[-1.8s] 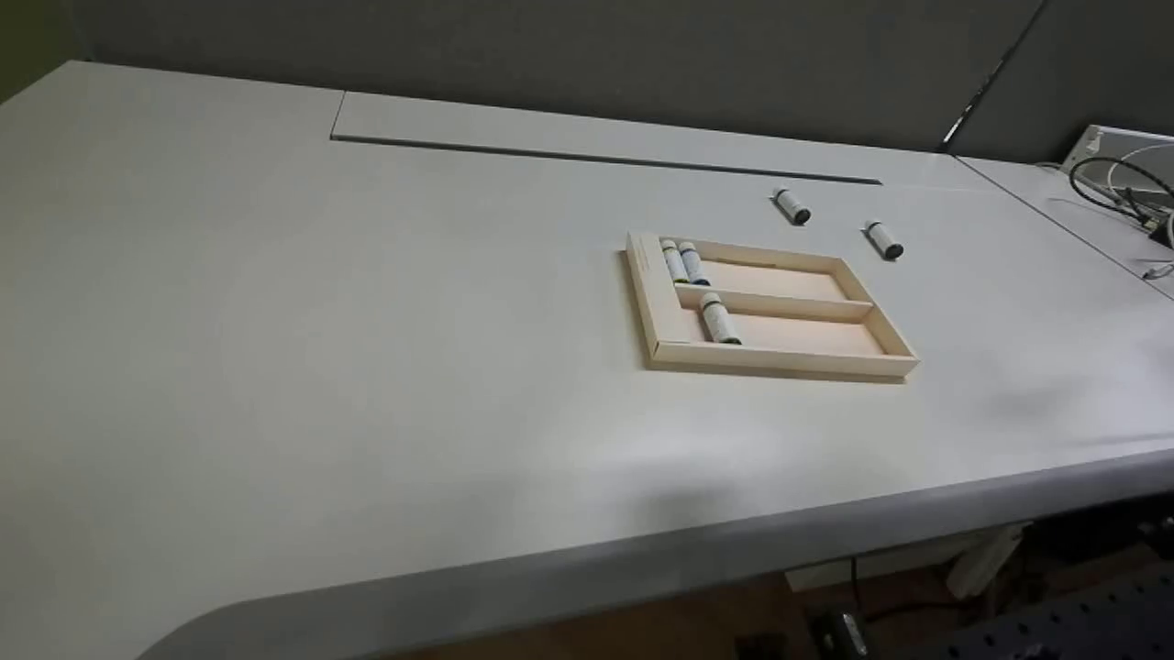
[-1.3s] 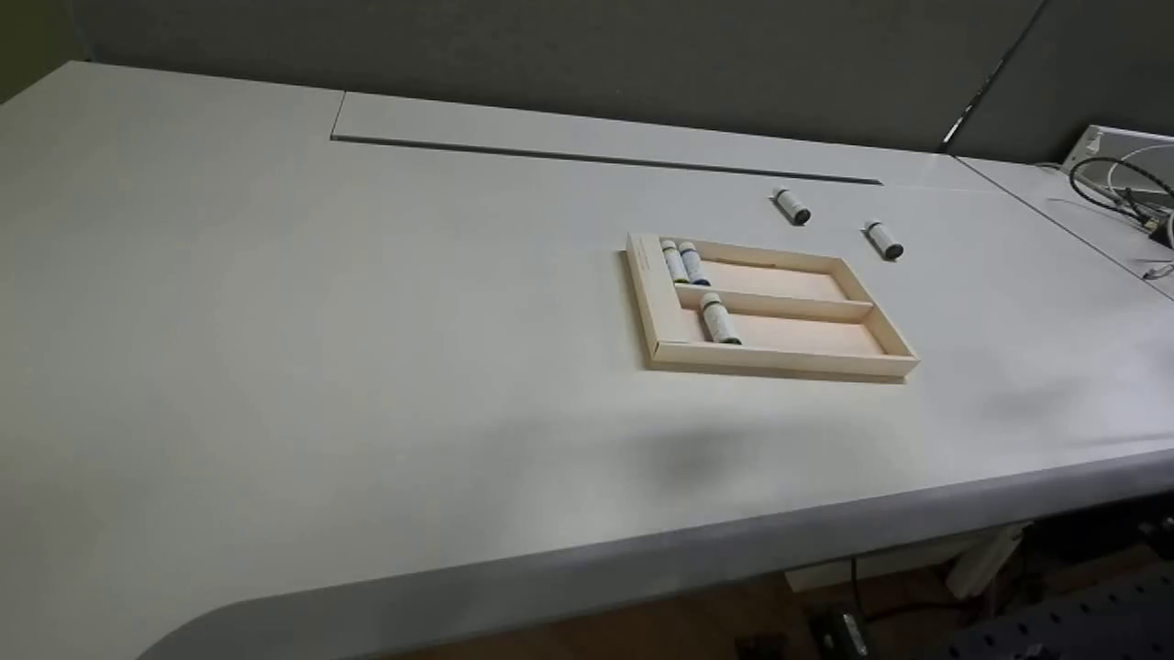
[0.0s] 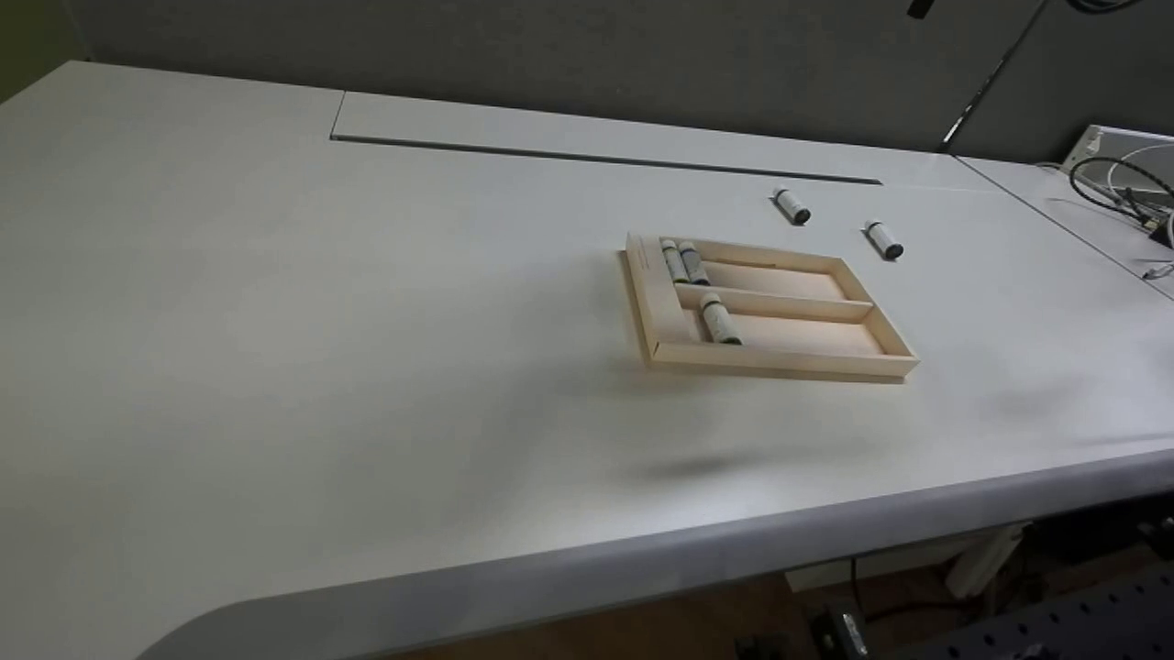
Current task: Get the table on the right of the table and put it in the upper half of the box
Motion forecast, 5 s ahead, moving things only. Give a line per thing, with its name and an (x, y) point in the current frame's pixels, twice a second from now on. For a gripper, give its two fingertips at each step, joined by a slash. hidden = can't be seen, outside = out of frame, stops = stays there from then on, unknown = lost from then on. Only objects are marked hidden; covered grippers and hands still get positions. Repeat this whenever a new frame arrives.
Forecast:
small white paint tube with dark cap: (792, 207) (792, 207) (792, 207) (792, 207) (792, 207) (791, 204) (788, 195) (784, 186) (774, 186) (767, 209) (763, 236)
gripper: (912, 13)/outside (894, 16)/outside (840, 98)/(785, 91) (830, 129)/(777, 124) (829, 154)/(777, 150) (813, 201)/(778, 200) (801, 205)/(786, 205) (797, 193)/(781, 192) (777, 183)/(760, 184) (772, 201)/(753, 202) (767, 239)/(748, 241)

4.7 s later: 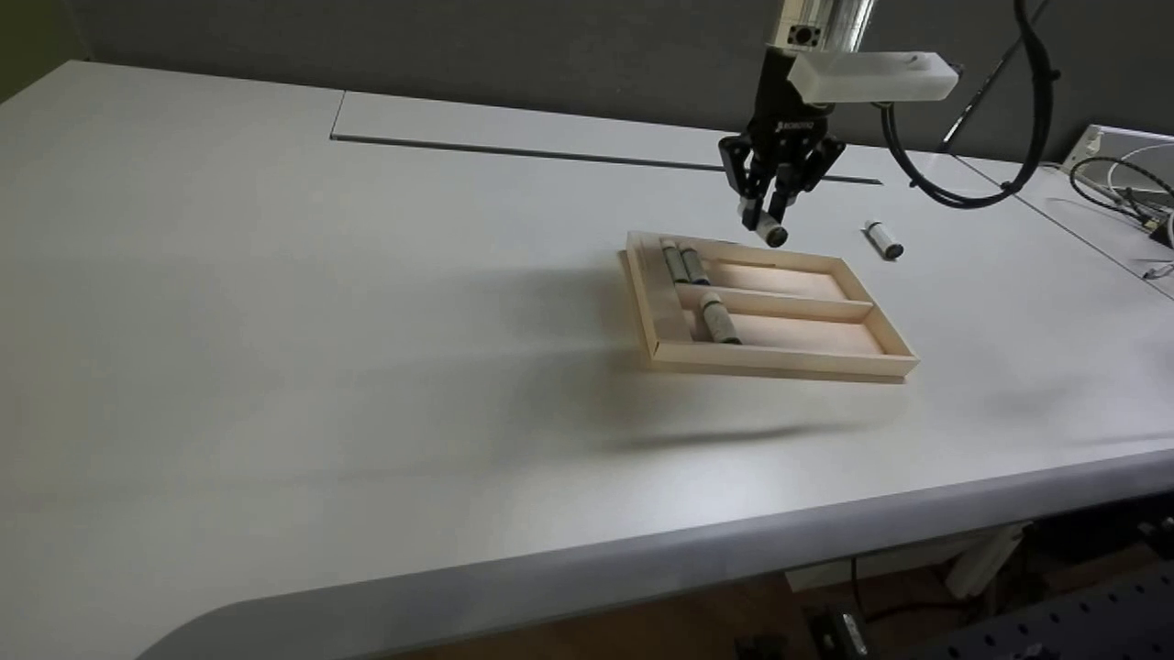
small white paint tube with dark cap: (765, 226) (762, 245) (754, 262) (736, 270) (713, 266) (698, 263) (695, 261) (695, 259) (693, 258) stops
wooden two-compartment box: (765, 308) (765, 308) (765, 308) (764, 307) (751, 298) (737, 294) stops
white paint tube with green band: (673, 262) (673, 262) (673, 262) (673, 261) (665, 257) (654, 257) stops
pale blue paint tube: (693, 264) (693, 264) (693, 264) (693, 263) (682, 259) (672, 257) stops
gripper: (769, 221)/(750, 223) (762, 245)/(743, 247) (756, 266)/(737, 268) (740, 266)/(721, 268) (717, 263)/(699, 265) (726, 250)/(683, 254) (728, 223)/(701, 224) (725, 243)/(724, 243) (724, 269)/(723, 269) (714, 269)/(714, 269) (704, 268)/(703, 268)

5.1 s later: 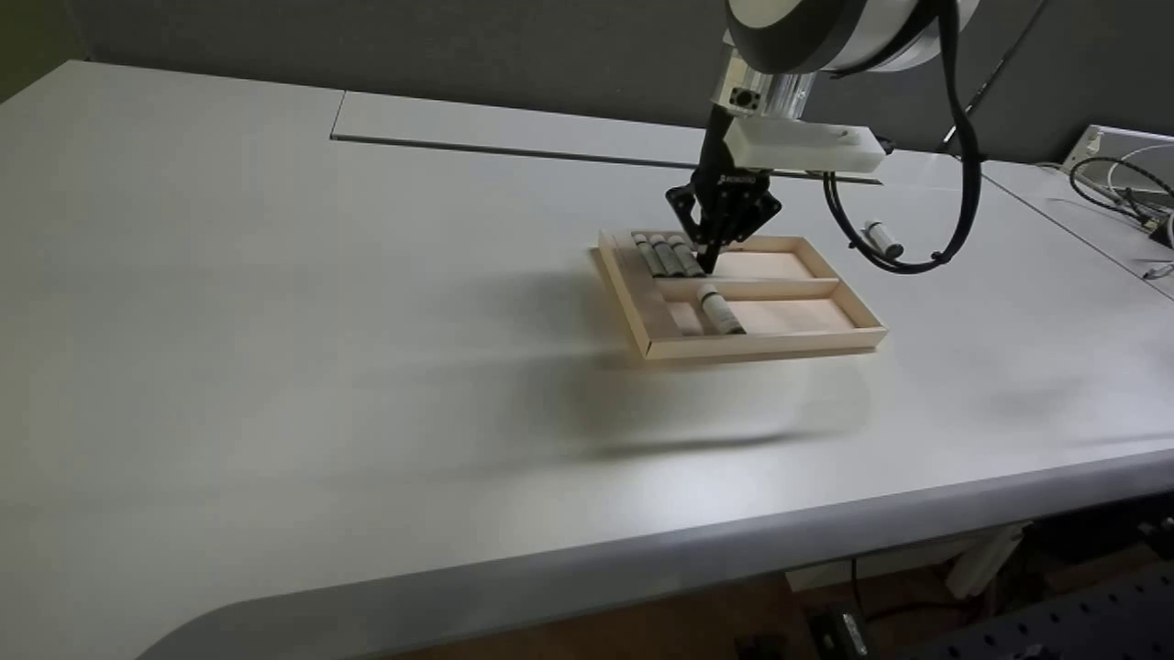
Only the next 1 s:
gripper: (702, 267)/(702, 267) (701, 261)/(700, 261) (735, 192)/(730, 192)

